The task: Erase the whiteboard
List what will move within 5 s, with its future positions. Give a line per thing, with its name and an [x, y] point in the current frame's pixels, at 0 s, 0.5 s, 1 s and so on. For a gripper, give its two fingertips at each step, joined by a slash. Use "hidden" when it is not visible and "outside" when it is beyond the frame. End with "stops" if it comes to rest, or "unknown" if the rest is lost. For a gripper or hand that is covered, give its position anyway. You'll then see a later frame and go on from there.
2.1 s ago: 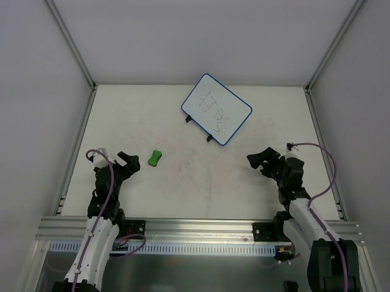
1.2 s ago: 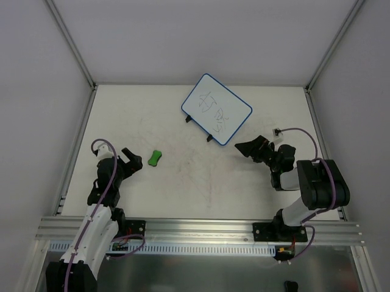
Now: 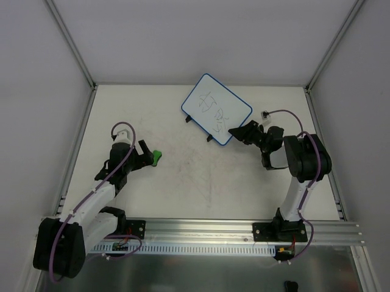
green bone-shaped eraser: [155, 158] [155, 158] [155, 158] [154, 158] [155, 153] [166, 129] [184, 99] [194, 92] [200, 91] [214, 97] [207, 99]
left gripper: [153, 155]/[151, 164] [157, 157]/[148, 160] [161, 160]/[148, 159] [160, 160]/[149, 158] [158, 154]/[150, 153] [168, 130]/[161, 132] [187, 98]/[181, 104] [196, 91]/[190, 97] [202, 91]/[197, 96] [216, 97]/[210, 102] [209, 99]/[203, 103]

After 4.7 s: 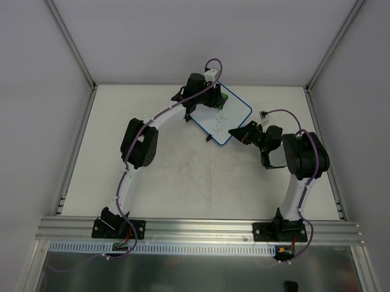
green bone-shaped eraser: [222, 101] [197, 98] [208, 100] [212, 97] [207, 92] [214, 104] [203, 109] [204, 110] [225, 116] [224, 117] [222, 118]
left gripper: [224, 101]/[218, 106] [199, 97]/[193, 102] [210, 100]/[204, 105] [214, 97]/[208, 102] [208, 92]/[203, 97] [216, 104]/[210, 108] [206, 108]/[199, 113] [206, 109]/[200, 115] [227, 117]/[221, 122] [226, 118]/[219, 122] [224, 118]/[217, 123]

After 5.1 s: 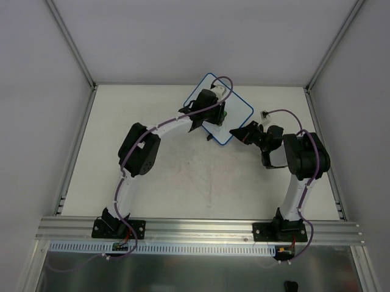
green bone-shaped eraser: [221, 118] [219, 130] [217, 132] [215, 131] [217, 124] [215, 122] [219, 126] [223, 133] [223, 118] [216, 106] [217, 104]
left gripper: [224, 119]/[217, 123] [222, 131]/[215, 134] [220, 132]/[212, 135] [218, 130]/[211, 134] [220, 123]/[213, 127] [218, 121]/[211, 126] [222, 126]/[215, 131] [225, 134]/[218, 138] [225, 118]/[219, 123] [218, 107]/[211, 111] [219, 104]/[212, 108]

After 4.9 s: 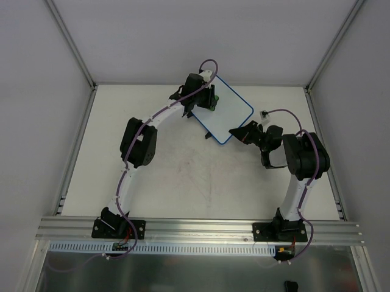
green bone-shaped eraser: [213, 103] [225, 106] [222, 110] [218, 121] [221, 132] [215, 143] [192, 155] [158, 159] [154, 161] stops
left gripper: [216, 103]/[209, 107] [227, 106]/[221, 110] [224, 110]/[217, 114] [221, 120]/[214, 124] [223, 132]/[217, 135] [218, 143]/[210, 146] [195, 154]/[187, 157] [161, 156]/[153, 161] [159, 154]/[147, 161] [156, 155]/[146, 163] [151, 158]/[149, 167]
right gripper: [229, 130]/[232, 134] [229, 130]/[232, 134] [229, 130]/[232, 134] [229, 130]/[232, 134] [229, 130]/[232, 134] [229, 130]/[232, 134] [229, 130]/[232, 134] [229, 130]/[232, 134] [229, 130]/[232, 134] [228, 131]/[233, 136] [229, 133]/[238, 143]

